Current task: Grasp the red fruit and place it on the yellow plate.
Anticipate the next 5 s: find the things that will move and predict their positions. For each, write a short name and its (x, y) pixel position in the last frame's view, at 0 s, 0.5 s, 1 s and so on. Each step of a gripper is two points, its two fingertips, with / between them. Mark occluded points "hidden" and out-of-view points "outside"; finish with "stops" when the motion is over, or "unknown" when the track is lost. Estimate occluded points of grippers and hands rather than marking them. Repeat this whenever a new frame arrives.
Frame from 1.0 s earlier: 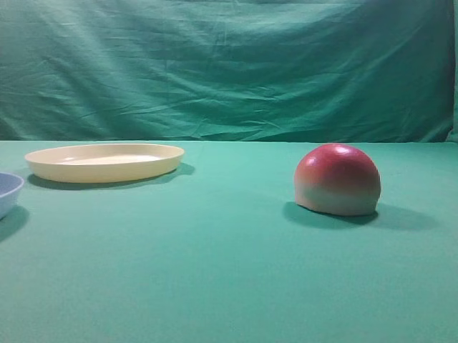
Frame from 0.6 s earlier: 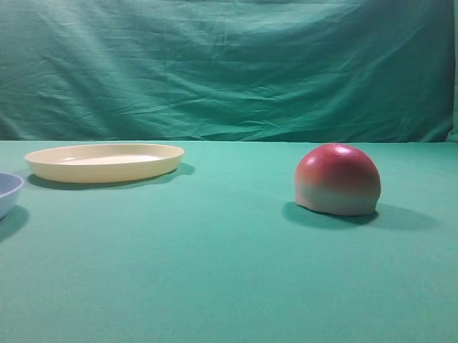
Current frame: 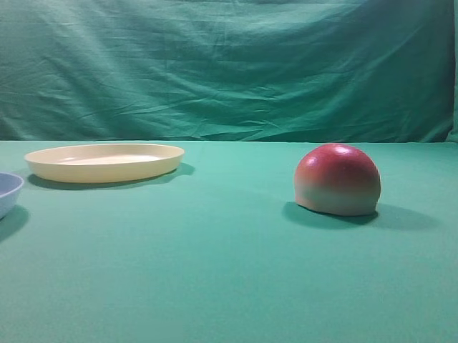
red fruit: (337, 179) (337, 179) (337, 179) (337, 179) (337, 179) (337, 179) (337, 179) (337, 179) (341, 179) (296, 109) (225, 38)
black robot gripper: outside outside outside outside outside outside (339, 79)/(391, 90) (322, 143)/(383, 140) (318, 193)/(377, 177) (280, 128)/(325, 114) (216, 52)/(248, 44)

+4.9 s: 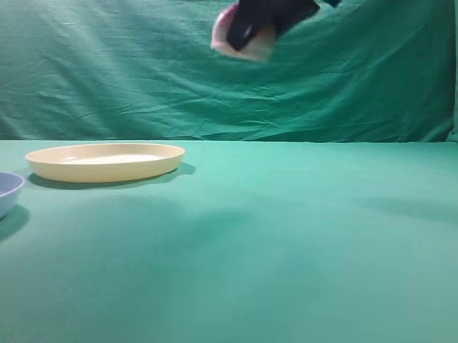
red fruit: (244, 31) (163, 58) (114, 98) (98, 136) (92, 151) stops
black robot gripper: (235, 46)/(268, 38) (155, 72)/(185, 64) (97, 113)/(138, 104) (103, 59)/(145, 56) outside outside outside outside outside outside outside

